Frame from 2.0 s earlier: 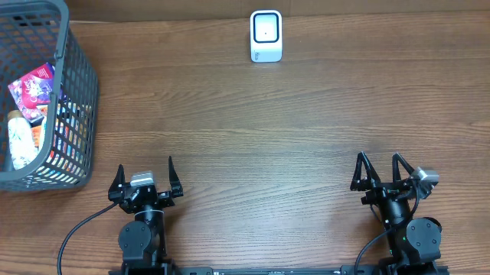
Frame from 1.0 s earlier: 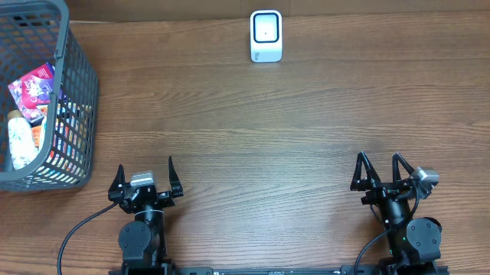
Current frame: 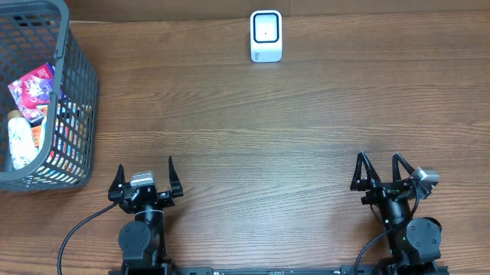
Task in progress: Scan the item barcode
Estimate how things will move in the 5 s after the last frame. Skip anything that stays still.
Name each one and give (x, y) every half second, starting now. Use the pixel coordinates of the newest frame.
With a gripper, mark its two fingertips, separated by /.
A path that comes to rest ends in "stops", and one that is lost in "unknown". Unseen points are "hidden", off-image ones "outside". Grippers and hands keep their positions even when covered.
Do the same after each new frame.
robot's left gripper: (125, 165)/(167, 158) (125, 165)/(167, 158) (125, 165)/(167, 158) (125, 165)/(167, 158) (125, 165)/(167, 158) (125, 165)/(167, 158) (125, 165)/(167, 158) (124, 165)/(167, 159) (108, 135)/(155, 126) (109, 120)/(155, 111) (55, 66)/(116, 63)

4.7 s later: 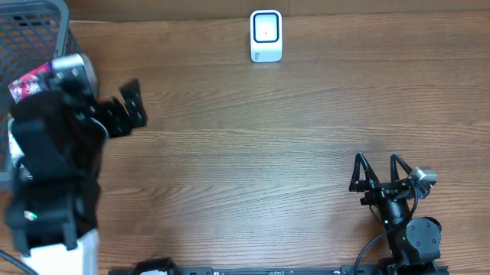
robot's left gripper: (80, 93)/(132, 82) (16, 71)/(78, 57) outside/(14, 66) (3, 123)/(31, 90) (33, 140)/(56, 109) (49, 140)/(67, 116) (57, 131)/(64, 122) (37, 136)/(59, 107) (31, 132)/(54, 103) (50, 130)/(58, 119) (57, 124)/(57, 124)
robot's right gripper: (358, 155)/(391, 155) (350, 158)/(382, 157) (342, 162)/(373, 163) (339, 164)/(370, 163) (337, 165)/(368, 163) (337, 165)/(367, 163) (335, 167)/(365, 166) stops

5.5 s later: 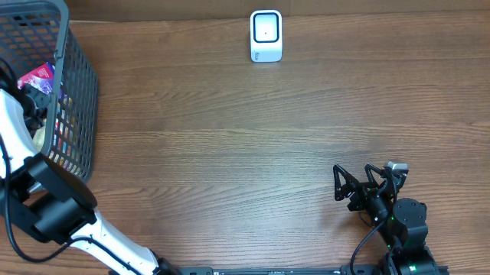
yellow and white wet wipes pack: (51, 136) (26, 101) (31, 59) (132, 53) (233, 73) (270, 107) (283, 126) (263, 126) (250, 118) (253, 118) (247, 125)
robot's left gripper: (42, 115)/(42, 115) outside outside (133, 9)/(133, 9) (244, 53)/(244, 53) (292, 96)/(292, 96) (298, 110)/(298, 110) (262, 93)/(262, 93) (263, 93)/(263, 93) (267, 94)/(267, 94) (251, 95)/(256, 99)

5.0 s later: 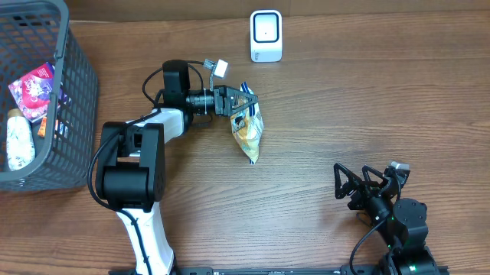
yellow and white wet wipes pack: (247, 125) (274, 127) (294, 139) stops
robot's left gripper: (251, 95)/(256, 99) (219, 58)/(222, 69) (210, 9)/(208, 16) outside outside (4, 35)/(44, 3) outside/(10, 50) (12, 103)/(30, 67) (38, 141)/(54, 109) (49, 147)/(63, 115) (56, 144)/(67, 119)
robot's right gripper: (335, 166)/(362, 167) (334, 168)/(361, 170) (333, 160)/(360, 158) (328, 165)/(353, 161) (328, 164)/(353, 160) (325, 169)/(350, 165) (324, 174)/(349, 173) stops

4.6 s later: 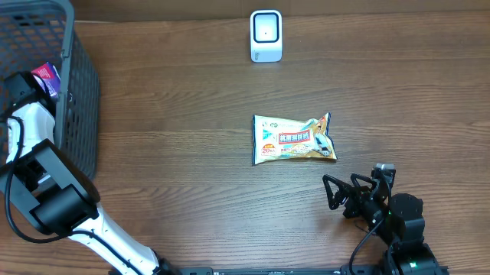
small orange tissue pack: hidden hidden hidden hidden (106, 41) (212, 72) (246, 117) (244, 125) stops
robot's left gripper: (52, 147)/(65, 116) (57, 142)/(66, 121) (61, 140)/(66, 129) (11, 93)/(17, 80) (80, 27)/(88, 15) (222, 67)/(233, 65) (243, 122)/(258, 121) (217, 94)/(257, 87) (17, 92)/(59, 51) outside outside/(29, 136)

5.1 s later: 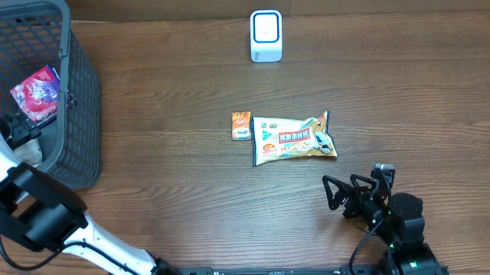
white tube with gold cap: (25, 145) (28, 145) (33, 145) (36, 145) (46, 110) (58, 65) (152, 73) (229, 115) (260, 156) (280, 184) (280, 186)
robot's left gripper: outside/(30, 139) (1, 167)/(39, 147) (26, 163)/(45, 153) (42, 159)/(43, 158) outside (14, 68)/(16, 67) (185, 81)/(187, 80) (238, 119)/(240, 120) (260, 172)/(262, 172) (240, 168)/(264, 172) (124, 60)/(173, 49)

